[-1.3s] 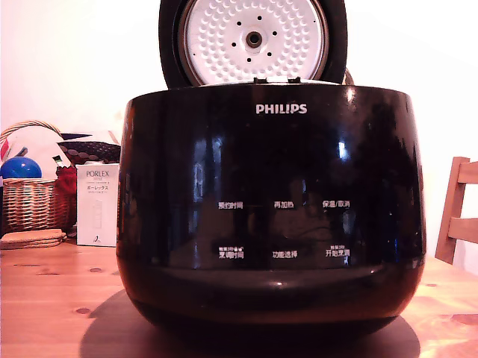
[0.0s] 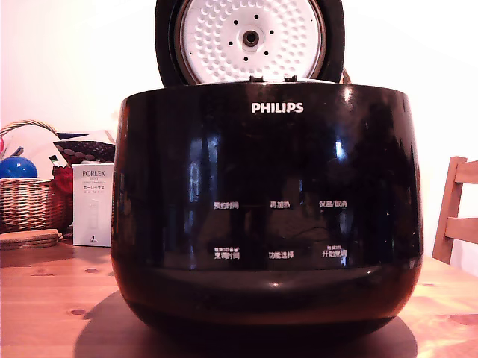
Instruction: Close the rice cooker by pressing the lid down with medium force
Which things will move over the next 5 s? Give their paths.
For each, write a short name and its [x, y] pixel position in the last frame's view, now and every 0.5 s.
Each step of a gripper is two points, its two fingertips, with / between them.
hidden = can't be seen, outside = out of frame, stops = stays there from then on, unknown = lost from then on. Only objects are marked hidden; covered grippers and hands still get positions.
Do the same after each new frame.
black rice cooker lid: [250, 31] [251, 30] [253, 29] [256, 28] [259, 27] [259, 30] [262, 35] [268, 43] [273, 48] [273, 52] [273, 55]
black robot gripper: outside [222, 25]/[205, 29] [231, 27]/[214, 32] [235, 24]/[218, 28] [235, 14]/[218, 18] [235, 9]/[218, 14] [238, 16]/[220, 20] [242, 28]/[224, 33] [240, 34]/[221, 39] [240, 38]/[223, 41] [243, 41]/[228, 44]

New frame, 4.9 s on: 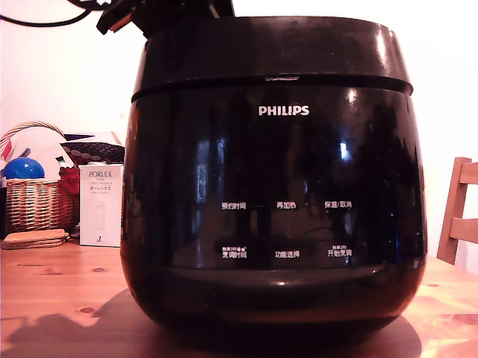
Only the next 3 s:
black robot gripper: [240, 40]/[226, 43] [251, 43]/[235, 46] [261, 46]/[245, 48] [275, 48]/[258, 51] [279, 51]/[262, 54] [235, 46]/[223, 46] [192, 40]/[184, 38]

